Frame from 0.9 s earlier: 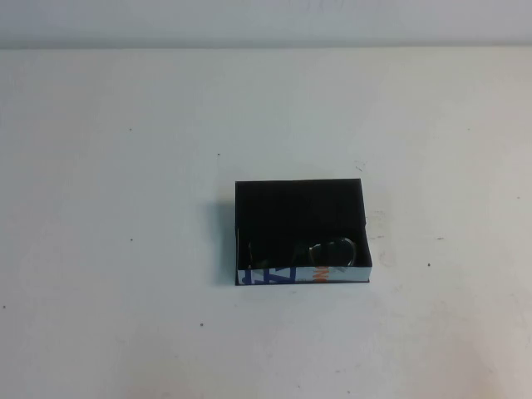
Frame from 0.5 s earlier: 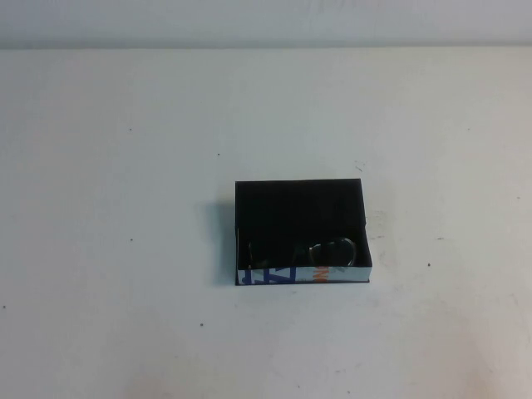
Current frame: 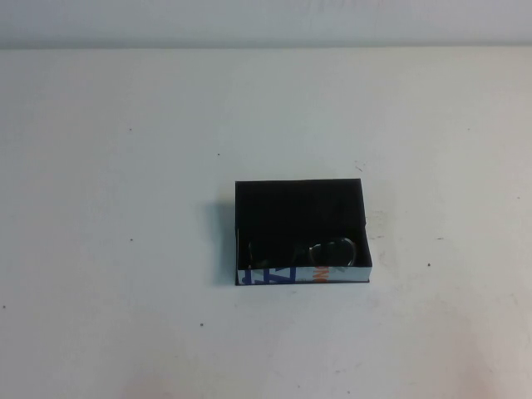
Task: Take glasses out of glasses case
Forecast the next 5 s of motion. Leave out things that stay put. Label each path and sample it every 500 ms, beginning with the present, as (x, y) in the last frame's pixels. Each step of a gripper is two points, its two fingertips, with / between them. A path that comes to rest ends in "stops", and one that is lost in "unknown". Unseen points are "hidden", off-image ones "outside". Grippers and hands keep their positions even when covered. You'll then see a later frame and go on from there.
black-framed glasses: (303, 254) (303, 254) (303, 259) (304, 263) (304, 264) (304, 264) (304, 264) (340, 181) (494, 224) (492, 281) (476, 288)
robot's right gripper: outside outside (488, 236)/(488, 236) (340, 242)/(340, 238) (310, 270)/(309, 247) (305, 265)/(305, 243) (302, 267)/(303, 251) (307, 199)/(308, 196) (497, 229)/(501, 229) (489, 282)/(495, 283) (483, 258)/(507, 260)

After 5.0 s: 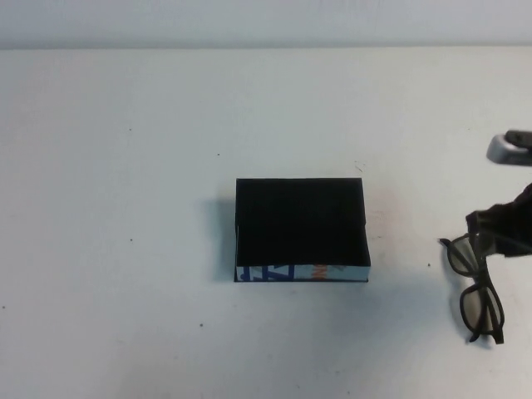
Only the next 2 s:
robot's right gripper: (483, 258)/(507, 260) outside outside outside outside

